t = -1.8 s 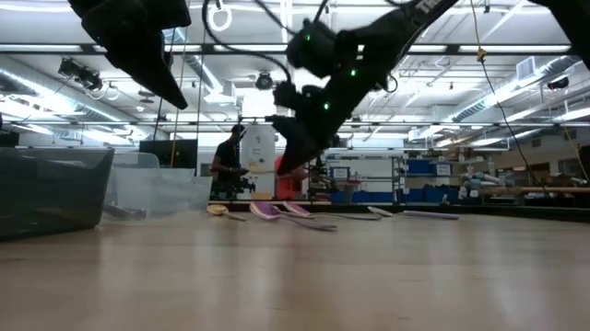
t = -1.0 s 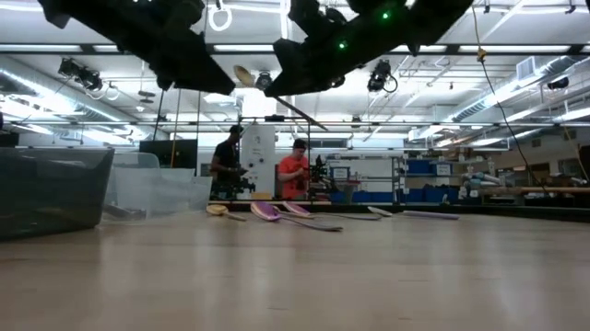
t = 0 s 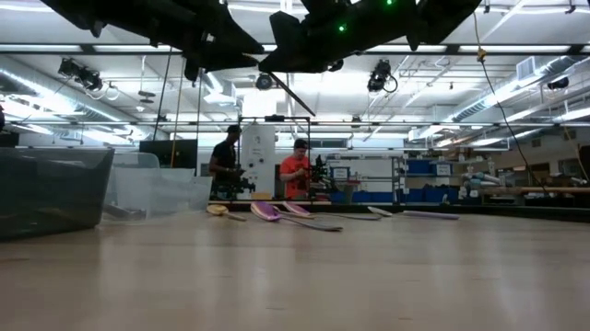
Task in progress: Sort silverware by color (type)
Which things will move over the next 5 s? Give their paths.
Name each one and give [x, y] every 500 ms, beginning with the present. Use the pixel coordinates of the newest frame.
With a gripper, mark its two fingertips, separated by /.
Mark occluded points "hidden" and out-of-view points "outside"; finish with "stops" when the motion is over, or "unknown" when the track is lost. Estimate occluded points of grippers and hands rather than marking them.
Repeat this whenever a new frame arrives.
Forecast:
gold spoon: [275, 81] [270, 83] [253, 96] [201, 96] [107, 82] [32, 70] hidden hidden hidden hidden hidden
robot's left gripper: [256, 61]/[262, 50] [258, 56]/[260, 54] [254, 76]/[255, 74] [220, 70]/[221, 68] [153, 29]/[153, 24] [46, 95]/[46, 92] [10, 143]/[10, 139] [21, 135]/[24, 123] [125, 95]/[129, 81] [148, 104]/[151, 93] [149, 103]/[150, 93]
robot's right gripper: [263, 68]/[264, 69] [262, 69]/[264, 69] [265, 92]/[273, 93] [279, 114]/[290, 112] [283, 128]/[293, 126] [274, 119]/[283, 118] [271, 116]/[279, 116] [269, 115]/[278, 116] [268, 115]/[276, 116] [276, 170]/[286, 167] [296, 222]/[307, 218]

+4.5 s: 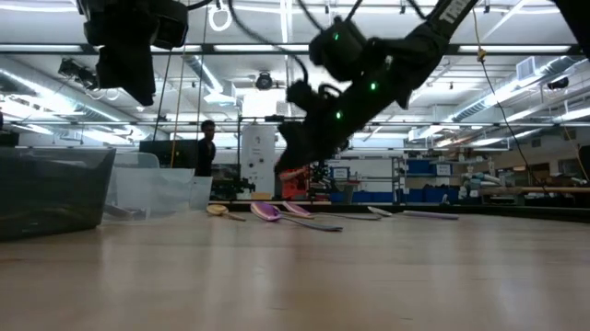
gold spoon: [282, 214] [283, 214] [283, 214] [283, 214] [278, 214] [275, 214] [275, 214] [278, 213] [277, 182] [266, 134] [261, 96]
robot's left gripper: [148, 104]/[151, 93] [149, 103]/[150, 93] [149, 103]/[149, 93] [149, 103]/[149, 93] [154, 105]/[154, 95] [154, 105]/[154, 95] [158, 103]/[157, 94] [155, 103]/[154, 93] [166, 115]/[165, 110] [190, 125]/[191, 121] [218, 94]/[221, 89]
robot's right gripper: [276, 170]/[286, 167] [296, 222]/[307, 218] [304, 227]/[304, 227] [306, 216]/[306, 215] [299, 215]/[301, 215] [277, 197]/[284, 196] [262, 215]/[271, 213] [272, 217]/[273, 217] [275, 182]/[275, 182] [260, 134]/[261, 134] [252, 90]/[252, 90]

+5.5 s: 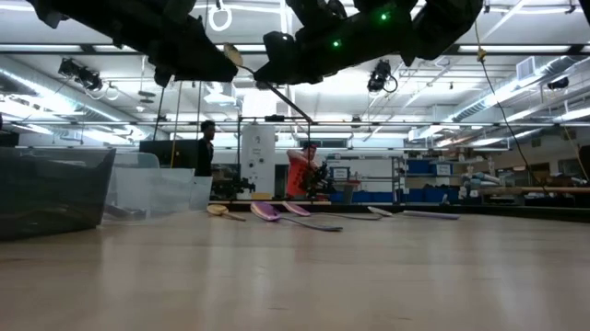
gold spoon: [266, 84] [268, 64] [267, 57] [268, 58] [265, 70] [252, 85] [175, 70] [113, 68] [61, 75] [9, 81] hidden
robot's left gripper: [231, 78]/[236, 71] [244, 54]/[251, 42] [247, 41]/[254, 26] [251, 37]/[253, 33] [252, 43]/[253, 41] [246, 57]/[247, 55] [207, 57]/[208, 55] [127, 50]/[127, 46] [85, 62]/[84, 58] [39, 95]/[36, 92] [37, 115]/[34, 112]
robot's right gripper: [258, 76]/[259, 76] [262, 53]/[263, 53] [262, 48]/[263, 48] [260, 49]/[263, 49] [256, 56]/[265, 55] [246, 69]/[258, 69] [247, 77]/[257, 76] [248, 90]/[258, 90] stops

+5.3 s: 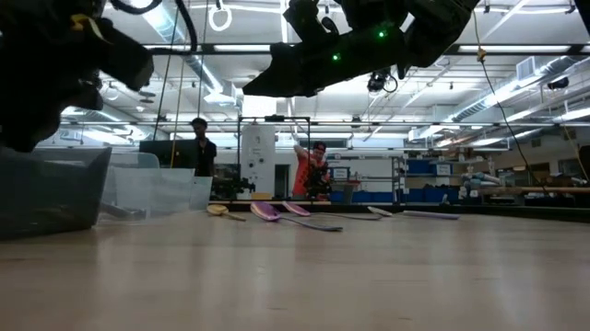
robot's left gripper: [19, 147]/[15, 146] [21, 165]/[15, 162] [1, 159]/outside [29, 112]/[10, 96] [100, 103]/[85, 91] [171, 97]/[164, 96] [195, 51]/[190, 49] [207, 53]/[205, 50] [215, 67]/[214, 63] [214, 84]/[214, 80] [216, 78]/[216, 74]
robot's right gripper: [246, 90]/[255, 90] [245, 89]/[255, 90] [245, 89]/[254, 89] [246, 93]/[254, 93] [246, 94]/[255, 95] [248, 102]/[257, 102] [250, 104]/[258, 103] [251, 108]/[259, 108] [255, 118]/[263, 119] [287, 165]/[297, 164] [318, 195]/[327, 194]

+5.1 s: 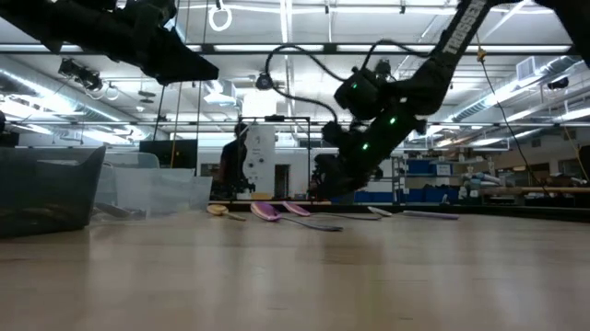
iridescent purple spoon: [327, 214] [325, 214] [327, 207] [312, 207] [299, 213] [298, 215] [299, 215] [301, 215] [308, 214] [305, 204] [291, 143]
robot's left gripper: [217, 76]/[217, 72] [218, 72]/[218, 68] [215, 81]/[216, 76] [217, 85]/[218, 79] [217, 88]/[218, 82] [218, 91]/[220, 85] [216, 94]/[217, 88] [216, 94]/[217, 89] [216, 93]/[217, 88] [214, 99]/[215, 93] [212, 103]/[215, 93]
robot's right gripper: [319, 200]/[328, 199] [309, 220]/[316, 218] [314, 214]/[315, 214] [293, 162]/[294, 162] [296, 170]/[299, 170] [285, 214]/[292, 212] [286, 213]/[292, 211] [303, 225]/[305, 225] [305, 216]/[306, 216] [299, 205]/[299, 205] [280, 151]/[281, 151]

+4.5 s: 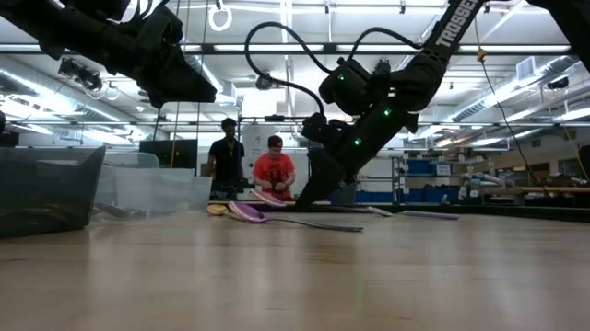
iridescent purple spoon: [305, 204] [291, 143] [283, 103] [278, 83] [269, 88] [242, 101] [218, 114] [193, 129] [171, 139] hidden hidden
robot's left gripper: [214, 99]/[215, 93] [212, 103]/[215, 93] [234, 87]/[239, 72] [248, 67]/[252, 52] [248, 74]/[248, 73] [232, 88]/[232, 87] [221, 82]/[221, 82] [205, 101]/[206, 101] [179, 132]/[180, 132] [175, 153]/[175, 153] [169, 152]/[172, 155]
robot's right gripper: [299, 205]/[299, 205] [280, 151]/[281, 151] [265, 80]/[267, 79] [265, 75]/[267, 75] [258, 79]/[263, 79] [268, 101]/[278, 97] [269, 112]/[279, 109] [278, 131]/[287, 128] stops

